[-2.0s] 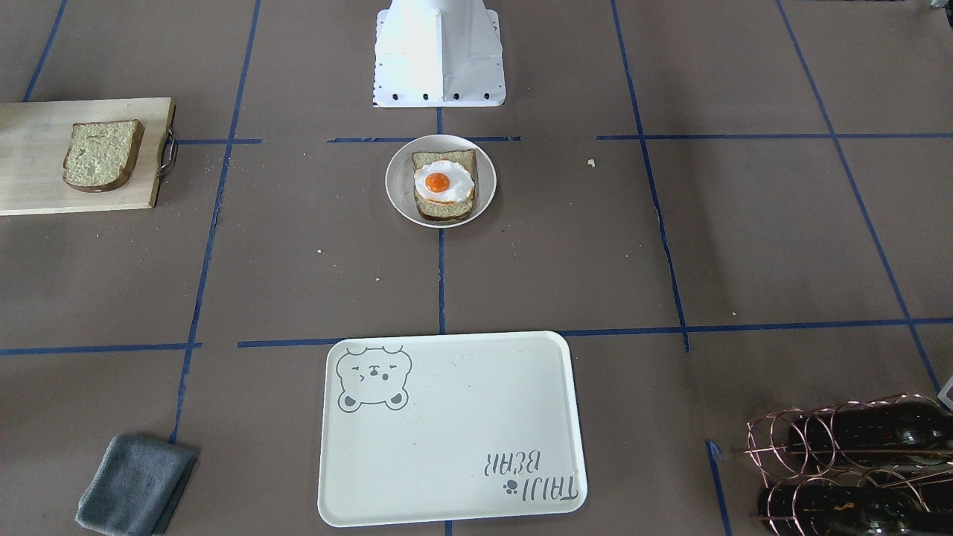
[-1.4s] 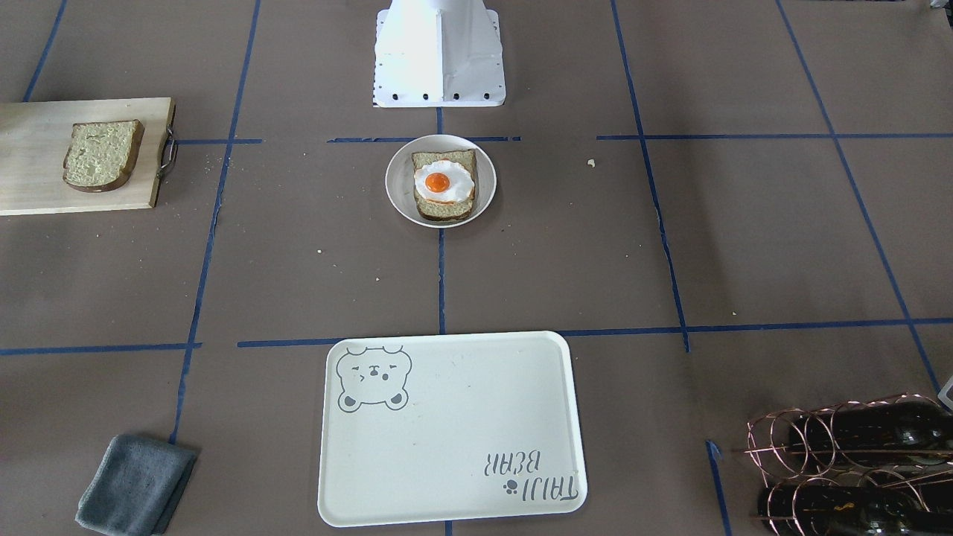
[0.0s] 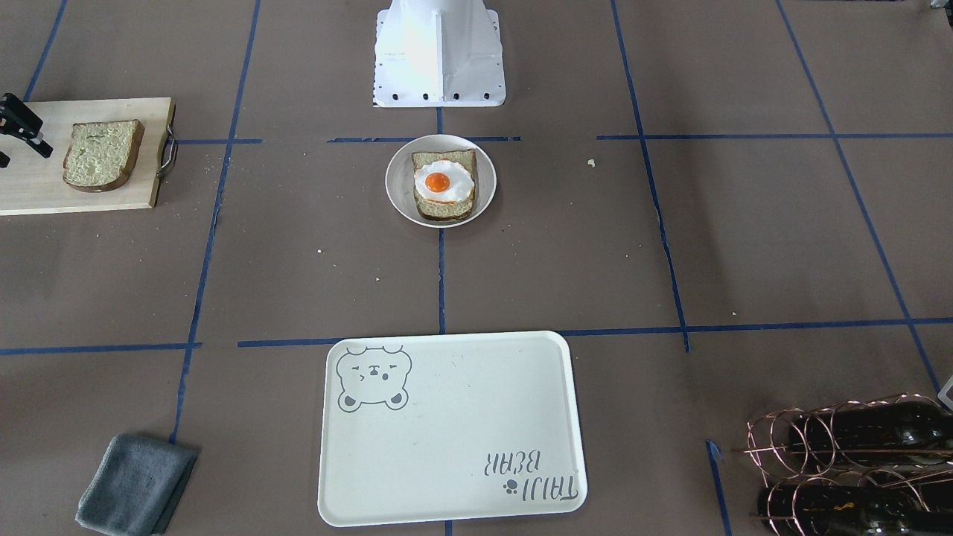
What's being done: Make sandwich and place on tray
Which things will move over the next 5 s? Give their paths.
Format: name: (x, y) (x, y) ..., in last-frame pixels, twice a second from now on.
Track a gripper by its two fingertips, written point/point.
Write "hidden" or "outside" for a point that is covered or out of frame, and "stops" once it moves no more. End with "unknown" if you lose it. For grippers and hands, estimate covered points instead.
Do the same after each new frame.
plain bread slice: (103, 155) (103, 155) (103, 155) (103, 155) (108, 151) (114, 148) (119, 143) (197, 141) (274, 143) (346, 151) (419, 159)
robot's right gripper: (47, 155)/(6, 165) (74, 170)/(41, 176) (81, 172)/(53, 179) (89, 170)/(64, 178) (85, 172)/(71, 176) (80, 172)/(77, 173) (99, 154)/(96, 156) (158, 151)/(156, 153) (265, 164)/(263, 166) (359, 176)/(357, 178) (418, 174)/(416, 175)

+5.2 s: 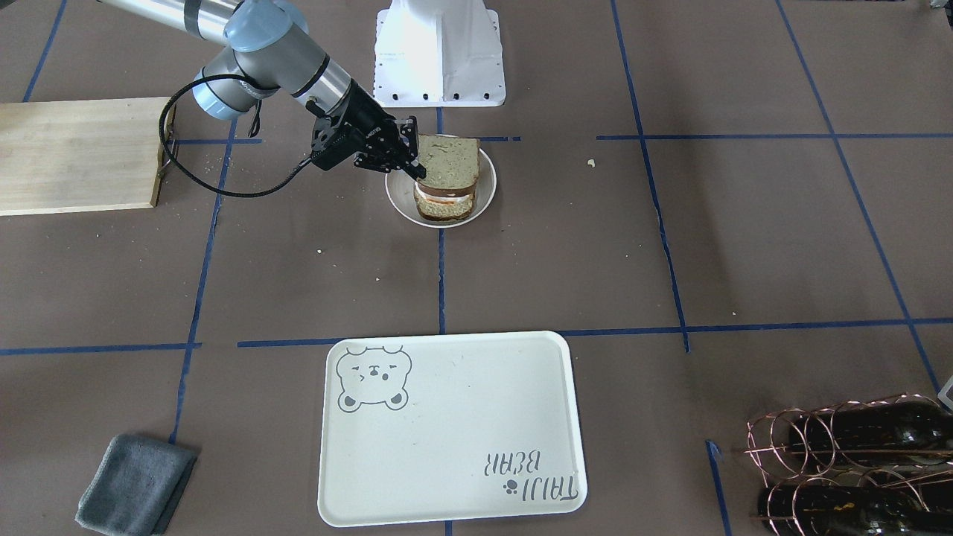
robot's left gripper: outside outside outside outside outside outside/(950, 190) (840, 223)/(790, 180) (688, 215)/(645, 182) (579, 208)/(533, 192) (514, 190)/(492, 186) (502, 189)/(483, 186)
robot's right gripper: (423, 177)/(421, 178) (420, 186)/(417, 187) (421, 194)/(404, 202) (392, 206)/(346, 219) (290, 239)/(235, 250) (73, 229)/(7, 248) outside outside outside stops

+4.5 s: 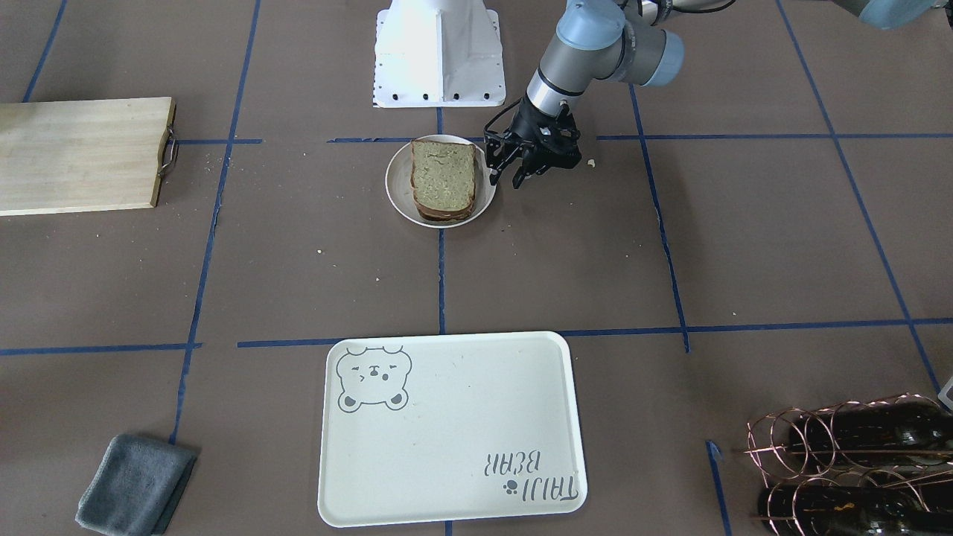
plain bread slice: (444, 177) (444, 177) (442, 180) (443, 195) (449, 237) (455, 284) (449, 368) (445, 439) (453, 444) stops
round white plate: (441, 180) (441, 180) (439, 182) (438, 194) (444, 236) (449, 280) (446, 360) (443, 428) stops
bread slice with fried egg: (444, 185) (444, 185) (442, 186) (442, 198) (447, 238) (451, 282) (447, 360) (443, 426) stops
robot's left gripper: (513, 189)/(492, 186) (502, 189)/(483, 186) (492, 191)/(490, 191) (483, 187)/(482, 186) (495, 214)/(493, 213) (515, 307)/(513, 307) (504, 395)/(502, 395) (511, 420)/(508, 421) (553, 416)/(506, 413) (628, 352)/(566, 339) (779, 296)/(709, 273)

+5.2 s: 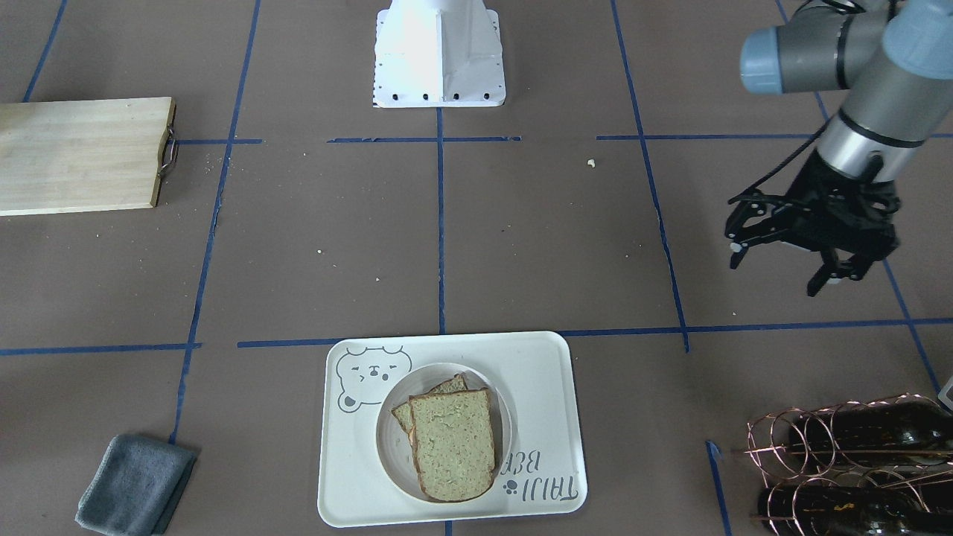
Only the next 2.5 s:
robot's left gripper: (865, 288)/(792, 262) outside/(943, 214) outside outside stops

